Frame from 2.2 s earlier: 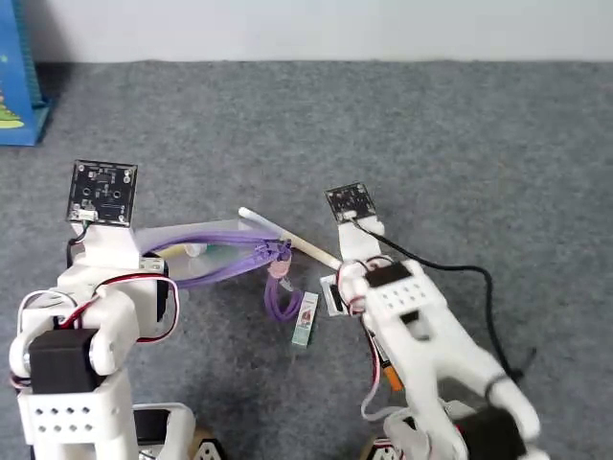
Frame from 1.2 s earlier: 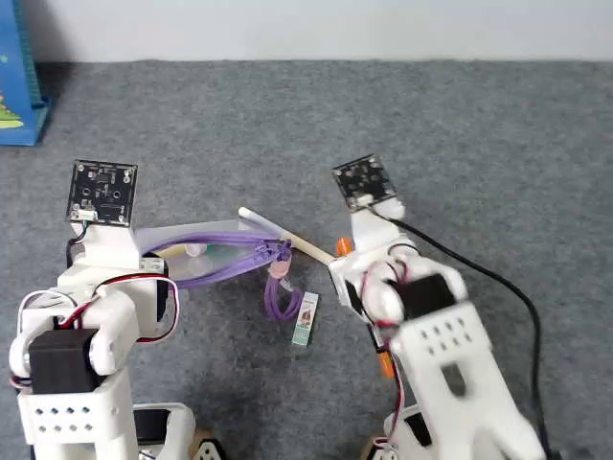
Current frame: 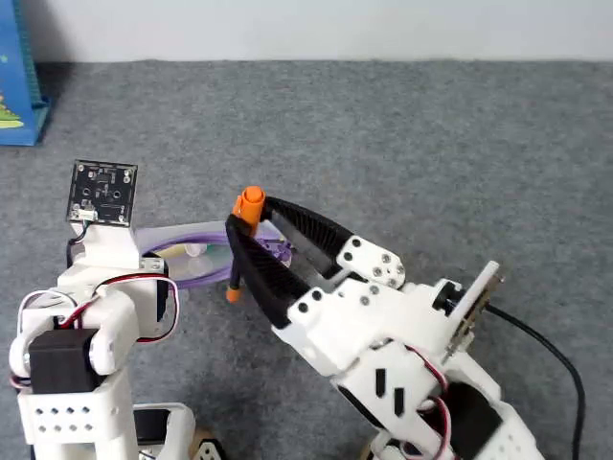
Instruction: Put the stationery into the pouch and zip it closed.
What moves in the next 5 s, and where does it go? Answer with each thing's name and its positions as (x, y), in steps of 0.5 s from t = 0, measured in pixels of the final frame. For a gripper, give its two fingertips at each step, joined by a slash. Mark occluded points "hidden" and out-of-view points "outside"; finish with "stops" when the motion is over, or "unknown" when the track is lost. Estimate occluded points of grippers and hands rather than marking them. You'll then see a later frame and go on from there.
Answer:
translucent pouch with purple zipper: (199, 256) (198, 257) (197, 258) (182, 260) (168, 263) stops
orange-capped marker: (242, 246) (223, 253) (203, 259) (189, 264) (173, 268) stops
mint green eraser: hidden hidden hidden (305, 319) (305, 319) (303, 320) (304, 328) (294, 333) (294, 333) (295, 333) (304, 333)
left gripper: (130, 267)/(138, 271) (130, 267)/(138, 271) (130, 267)/(138, 271) (117, 269)/(125, 273) (102, 273)/(110, 277) stops
right gripper: (231, 218)/(265, 199) (233, 220)/(271, 194) (235, 221)/(276, 188) (316, 225)/(352, 214) (310, 290)/(352, 283) (297, 310)/(332, 303) (308, 305)/(330, 301) (309, 294)/(344, 289) (300, 318)/(338, 313) (289, 331)/(322, 327) (296, 332)/(315, 327)

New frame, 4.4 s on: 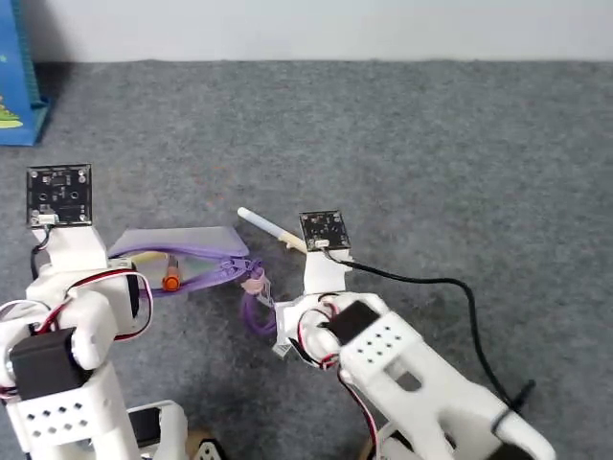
orange-capped marker: (172, 268) (172, 271) (172, 271) (172, 271) (172, 271) (173, 272) (173, 272) (171, 274) (163, 276) (158, 276) (158, 276)
mint green eraser: (294, 333) (301, 334) (317, 325) (308, 258) (243, 245) (217, 246) (203, 247) (193, 260) (192, 278) hidden hidden
right gripper: (287, 331)/(325, 326) (293, 334)/(312, 330) (307, 320)/(327, 315) (293, 260)/(317, 246) (226, 249)/(254, 224) (202, 251)/(231, 218) (191, 252)/(223, 214) (196, 257)/(218, 229) (223, 270)/(231, 263) (259, 273)/(271, 266) (307, 257)/(329, 244)

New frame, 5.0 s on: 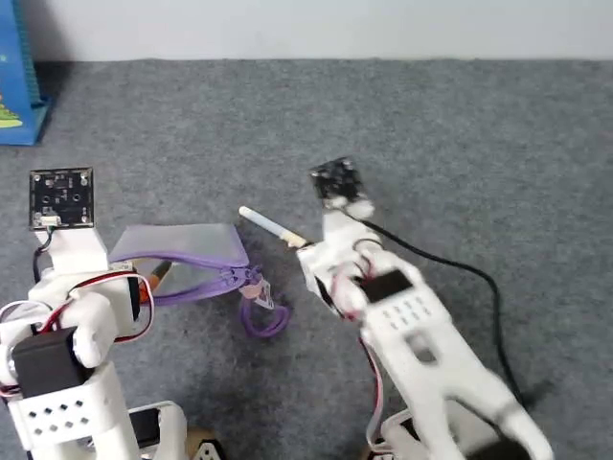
translucent pouch with purple zipper: (169, 265) (169, 265) (169, 265) (169, 265) (169, 265) (169, 265) (169, 265) (169, 265) (169, 265) (174, 264) (198, 251)
orange-capped marker: (158, 276) (158, 276) (158, 276) (158, 276) (158, 276) (158, 276) (158, 276) (158, 277) (158, 277) (165, 275) (193, 262)
white and cream pen: (291, 238) (291, 238) (301, 236) (312, 239) (310, 241) (324, 254) hidden hidden hidden (362, 287) (358, 230)
left gripper: (103, 276)/(111, 280) (103, 276)/(111, 280) (103, 276)/(111, 280) (103, 276)/(111, 280) (103, 276)/(111, 280) (103, 276)/(111, 280) (104, 276)/(111, 280) (104, 277)/(112, 280) (104, 277)/(112, 281) (110, 274)/(117, 277) (133, 249)/(141, 253)
right gripper: (307, 257)/(329, 244) (304, 253)/(328, 241) (318, 257)/(329, 250) (338, 270)/(354, 259) (322, 261)/(343, 247) (323, 266)/(338, 257) (333, 271)/(347, 263) (333, 267)/(346, 259) (333, 262)/(346, 255) (334, 254)/(349, 246) (341, 226)/(364, 216)

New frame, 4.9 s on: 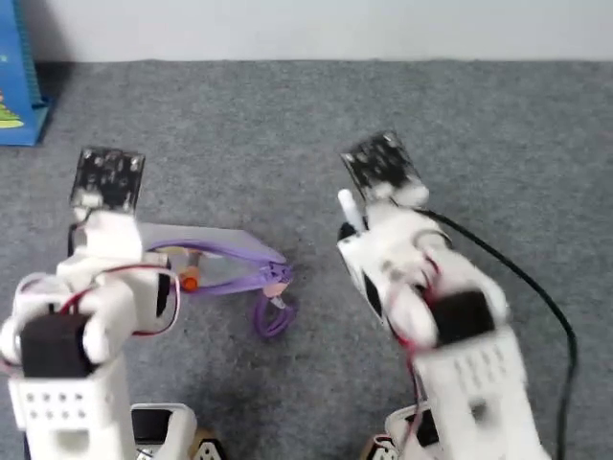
translucent pouch with purple zipper: (195, 260) (207, 218) stops
orange-capped marker: (193, 269) (196, 231) (196, 231) (196, 231) (197, 229) (190, 229) (185, 229) stops
white and cream pen: (360, 233) (348, 218) (285, 200) (243, 179) (236, 179) (218, 219) (210, 228) stops
left gripper: (131, 260)/(139, 264) (140, 206)/(147, 210) stops
right gripper: (343, 227)/(365, 217) (332, 221)/(358, 212) (274, 187)/(303, 176) (230, 161)/(257, 150) (222, 163)/(245, 153) (232, 202)/(252, 187) (264, 215)/(300, 194) (278, 230)/(319, 209) (288, 249)/(328, 227) (280, 249)/(319, 228) (273, 241)/(308, 223)

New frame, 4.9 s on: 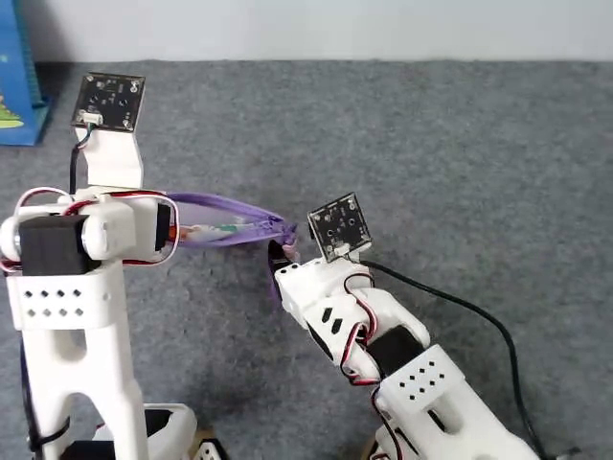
translucent pouch with purple zipper: (204, 220) (204, 219) (267, 232) (330, 245) (333, 236) (336, 228) (346, 232) (347, 234) (343, 227) (350, 231) (349, 226)
orange-capped marker: (184, 232) (184, 232) (272, 238) (359, 244) (358, 220) (357, 202) (364, 210) (364, 213) (363, 206) stops
white and cream pen: (209, 230) (209, 229) (274, 240) (340, 250) (343, 237) (346, 226) (354, 233) (354, 236) (353, 229) stops
left gripper: (137, 208)/(145, 212) (137, 208)/(145, 212) (210, 187)/(244, 206) (284, 166)/(344, 200) (264, 220)/(320, 266) (252, 274)/(304, 329) (277, 285)/(331, 346) (289, 272)/(342, 330) (292, 255)/(337, 290) (314, 254)/(339, 285) (317, 253)/(334, 270)
right gripper: (272, 241)/(311, 220) (275, 241)/(296, 233) (288, 270)/(311, 261) (301, 300)/(327, 288) (320, 269)/(347, 260) (336, 245)/(364, 239) (341, 266)/(366, 254) (335, 280)/(357, 265) (335, 282)/(356, 267) stops

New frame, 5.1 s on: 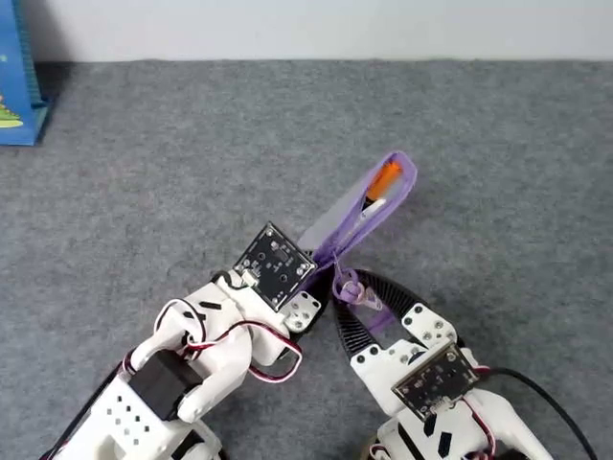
translucent pouch with purple zipper: (349, 224) (341, 237) (337, 244) (333, 250) (306, 261) (298, 268) (285, 275) (282, 269) stops
orange-capped marker: (365, 206) (357, 220) (354, 226) (356, 236) (335, 243) (328, 248) (310, 255) (302, 249) stops
white and cream pen: (352, 229) (345, 243) (340, 248) hidden hidden hidden hidden hidden hidden hidden hidden
left gripper: (317, 253)/(332, 265) (305, 264)/(320, 272) (303, 269)/(316, 278) (297, 276)/(310, 286) (267, 284)/(280, 294) (260, 285)/(278, 298) (254, 283)/(289, 306) (245, 283)/(273, 293) (242, 283)/(269, 289) stops
right gripper: (335, 284)/(356, 270) (378, 231)/(401, 216) (406, 200)/(428, 193) (449, 187)/(468, 183) (489, 193)/(500, 193) (496, 202)/(515, 203) (471, 222)/(530, 224) (411, 237)/(468, 229) (356, 255)/(407, 230) (320, 273)/(365, 241) (303, 283)/(331, 260)

